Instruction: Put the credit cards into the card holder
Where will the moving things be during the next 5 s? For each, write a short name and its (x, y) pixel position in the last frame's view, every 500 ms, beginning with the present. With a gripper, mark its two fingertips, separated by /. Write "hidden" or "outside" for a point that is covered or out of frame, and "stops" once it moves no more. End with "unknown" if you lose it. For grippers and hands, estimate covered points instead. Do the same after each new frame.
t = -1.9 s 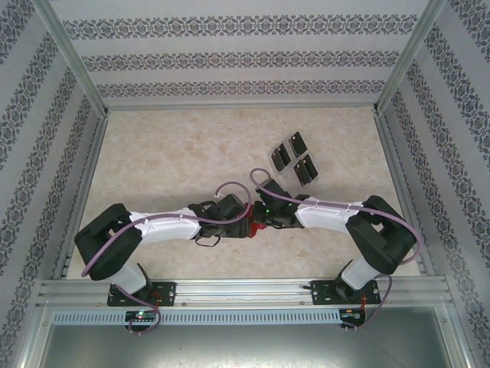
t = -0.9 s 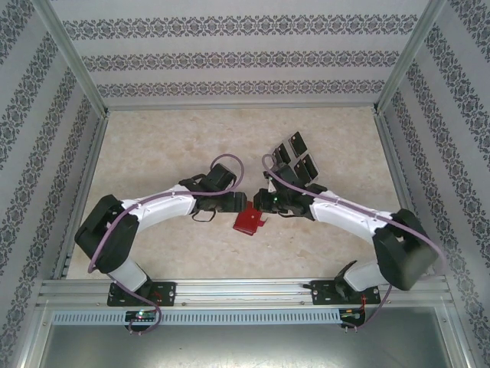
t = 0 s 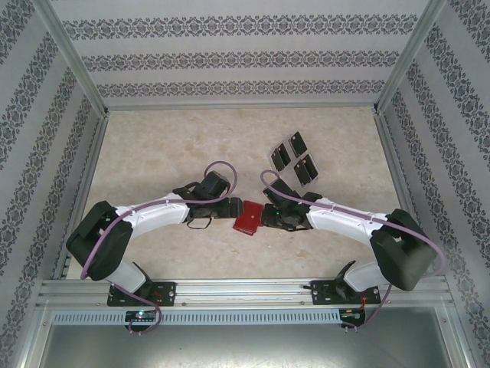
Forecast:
red leather card holder: (249, 218) (249, 218) (249, 218) (260, 215) stops
robot's left gripper: (217, 210)/(238, 209) (217, 211)/(237, 210) (217, 211)/(237, 210) (228, 217)/(249, 217) (229, 207)/(251, 208) (227, 206)/(248, 206) (231, 206)/(252, 206) stops
robot's right gripper: (266, 219)/(273, 221) (267, 220)/(270, 221) (267, 221)/(268, 221) (278, 209)/(279, 210) (273, 209)/(273, 209) (270, 212)/(271, 212) (269, 210)/(270, 210) (267, 212)/(268, 212) stops

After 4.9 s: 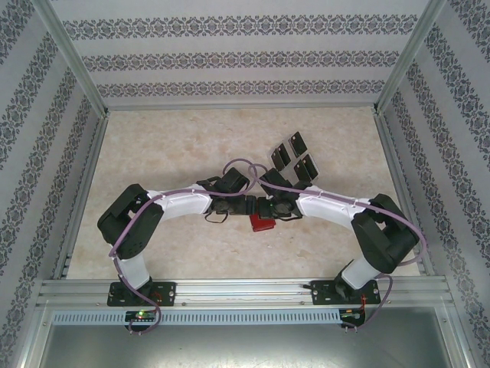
robot's left gripper: (231, 207)/(252, 207) (231, 208)/(251, 208) (231, 208)/(252, 208) (231, 208)/(251, 208) (230, 207)/(251, 206) (225, 202)/(245, 200) stops

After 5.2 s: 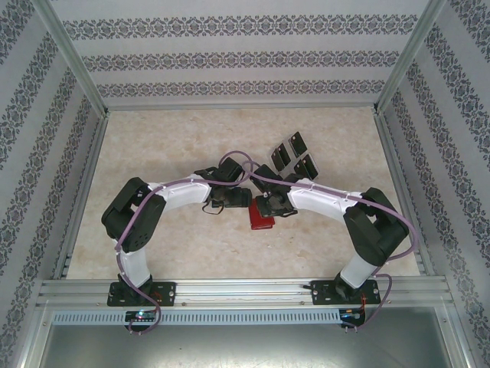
robot's right gripper: (265, 211)/(270, 210) (265, 210)/(271, 209) (268, 209)/(268, 209) (265, 208)/(266, 208) (262, 209)/(263, 208) (261, 210)/(261, 210) (260, 210)/(261, 210) (261, 211)/(262, 211) (259, 211)/(260, 211) (257, 211)/(261, 211) (251, 207)/(267, 208)

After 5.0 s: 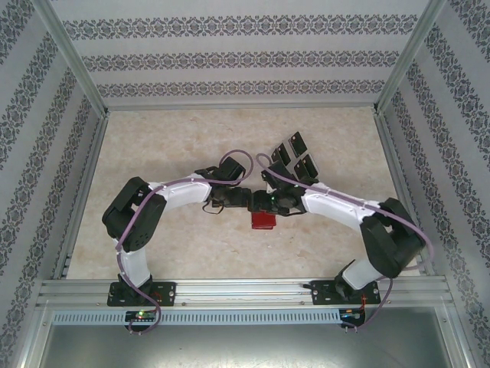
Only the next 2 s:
robot's left gripper: (227, 202)/(247, 202) (218, 174)/(243, 175) (163, 171)/(194, 170) (117, 177)/(148, 171) (137, 174)/(164, 172)
robot's right gripper: (251, 207)/(267, 209) (267, 176)/(291, 180) (317, 152)/(344, 164) (354, 142)/(381, 157) (340, 165)/(367, 174)

